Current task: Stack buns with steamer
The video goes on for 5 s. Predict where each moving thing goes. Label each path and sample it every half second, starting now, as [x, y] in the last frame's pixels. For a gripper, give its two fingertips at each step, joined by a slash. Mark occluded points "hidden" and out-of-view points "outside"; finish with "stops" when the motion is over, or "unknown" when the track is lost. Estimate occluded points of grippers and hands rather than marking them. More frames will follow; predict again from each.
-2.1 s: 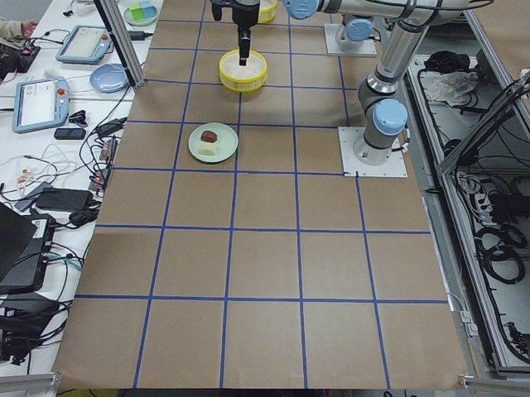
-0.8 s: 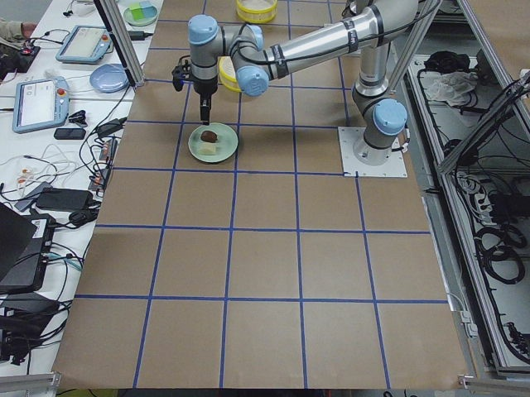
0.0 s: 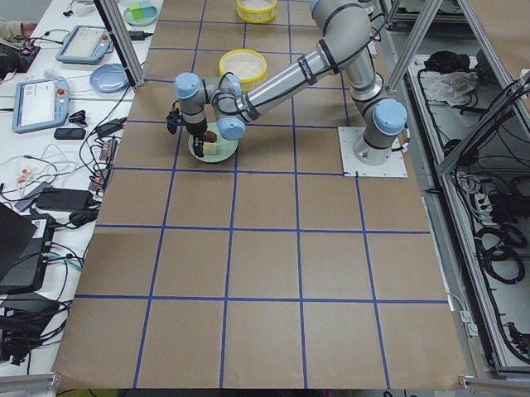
white bun: [208, 149] [208, 149] [208, 148] [207, 144] [208, 123] [214, 81] [227, 75] [240, 70] hidden hidden hidden
yellow steamer tier: [257, 8] [257, 8] [257, 8] [257, 8] [257, 8] [257, 8] hidden hidden hidden hidden [243, 35]
left gripper: [200, 157]/[201, 147] [203, 157]/[204, 147] [204, 154]/[205, 146] [203, 149]/[204, 142] [205, 125]/[206, 119] [213, 81]/[214, 76] [227, 76]/[227, 71] [240, 71]/[241, 66] [235, 81]/[235, 76] [222, 97]/[221, 91] [210, 113]/[208, 106]

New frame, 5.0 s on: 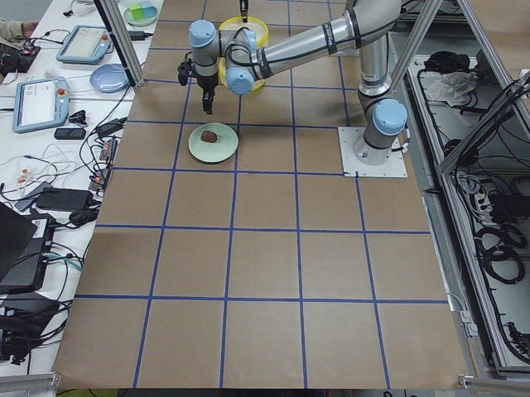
brown bun: [209, 136] [209, 136] [209, 136] [209, 136] [208, 131] [207, 126] [220, 101] [233, 76] [244, 55] [245, 58] [246, 60]
yellow steamer tier: [243, 35] [243, 41] [243, 48] [243, 55] stops
left gripper: [209, 114]/[207, 108] [208, 122]/[207, 116] [207, 131]/[208, 125] [206, 139]/[208, 133] [205, 135]/[207, 129] [205, 129]/[206, 123] [218, 104]/[219, 99] [232, 78]/[233, 73] [244, 56]/[244, 51] stops
right gripper: [245, 22]/[245, 19] [245, 29]/[245, 25] [245, 35]/[245, 32] [244, 42]/[244, 38] [244, 44]/[244, 39] [243, 46]/[243, 39] outside outside outside outside outside

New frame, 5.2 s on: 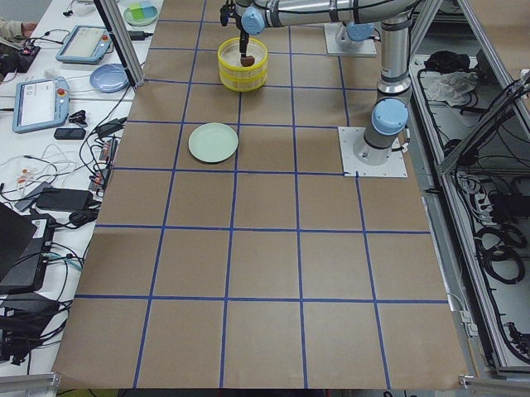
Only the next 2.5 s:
left gripper: [243, 58]/[243, 51] [246, 52]/[247, 45] [249, 46]/[250, 39] [249, 45]/[249, 39] [244, 50]/[245, 43] [242, 55]/[243, 49]

